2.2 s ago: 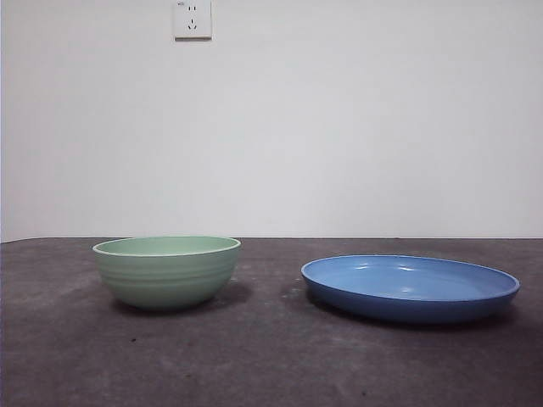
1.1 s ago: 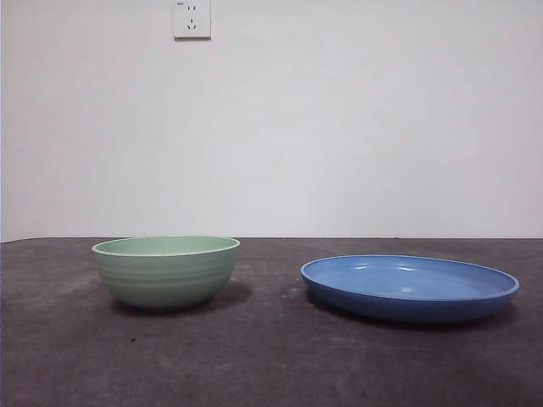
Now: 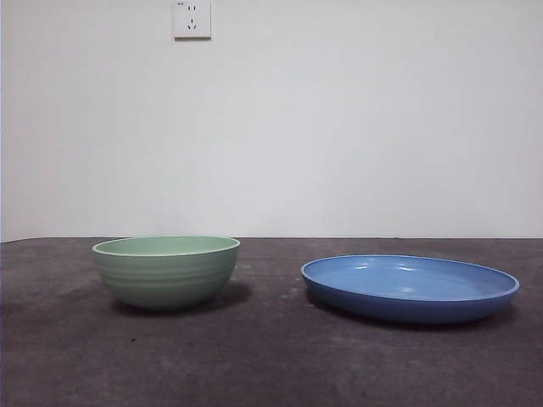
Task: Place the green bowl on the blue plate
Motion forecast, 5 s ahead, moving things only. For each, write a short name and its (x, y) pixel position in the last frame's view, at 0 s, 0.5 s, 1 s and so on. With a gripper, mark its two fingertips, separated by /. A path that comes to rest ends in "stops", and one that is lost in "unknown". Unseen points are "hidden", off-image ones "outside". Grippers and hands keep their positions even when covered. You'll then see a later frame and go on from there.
green bowl: (166, 271) (166, 271) (166, 271) (166, 271) (166, 271) (166, 271) (166, 271) (166, 271) (165, 271) (170, 261) (255, 185)
left gripper: outside outside outside (21, 33)/(77, 7) (52, 101)/(111, 65) (83, 191)/(142, 173) (89, 248)/(148, 237) (93, 258)/(137, 252) (98, 253)/(116, 254) (105, 241)/(122, 244) (189, 175)/(203, 176)

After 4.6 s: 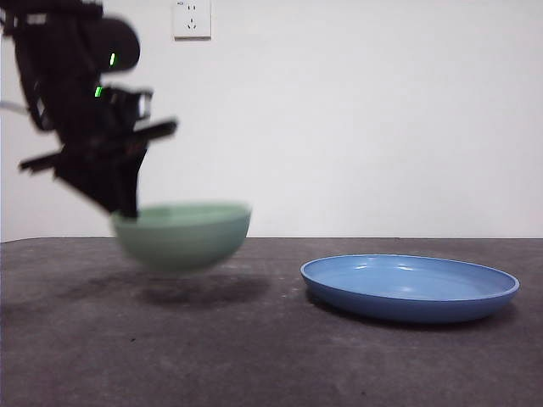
green bowl: (182, 237) (276, 170) (347, 194) (395, 246) (402, 262) stops
left gripper: (117, 216)/(132, 219) (210, 163)/(224, 163) (280, 190)/(292, 190) (326, 239)/(337, 241) (330, 256)/(344, 247) (323, 237)/(358, 228) (291, 130)/(326, 116) (219, 32)/(257, 16) (145, 10)/(185, 0) (114, 15)/(155, 0) (99, 19)/(140, 0)

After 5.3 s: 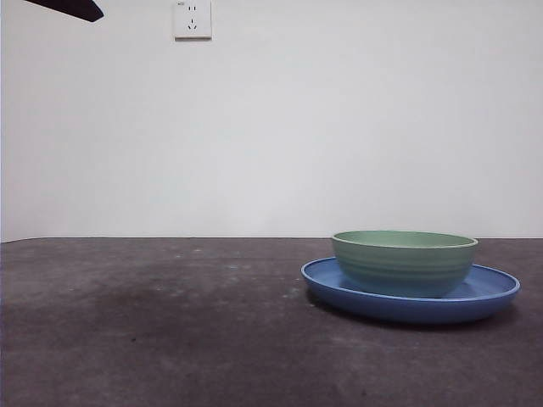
green bowl: (404, 265) (404, 265) (404, 265) (404, 263) (394, 243) (340, 190) (267, 220) (251, 259) (247, 263) stops
blue plate: (410, 288) (410, 288) (410, 288) (410, 287) (401, 268) (340, 214) (262, 244) (247, 283) stops
right gripper: outside (510, 176)/(541, 192) (485, 257)/(522, 274) (482, 282)/(505, 285) (477, 260)/(492, 258) (419, 217)/(434, 214) (346, 243)/(359, 243) (332, 271)/(347, 272) (346, 211)/(373, 227) (433, 68)/(462, 95) (467, 10)/(493, 45)

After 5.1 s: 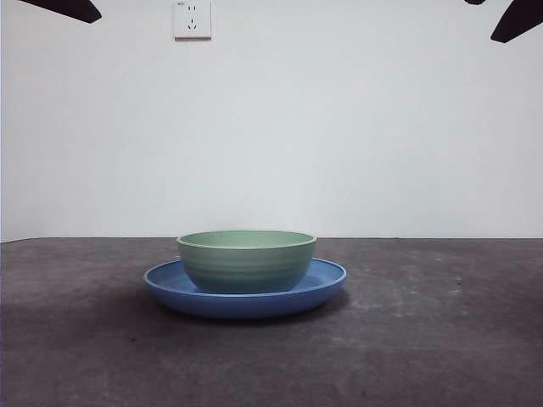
right gripper: (471, 3)/(495, 40) (460, 0)/(483, 25) (448, 0)/(471, 20) (441, 0)/(465, 18) (435, 0)/(459, 15) stops

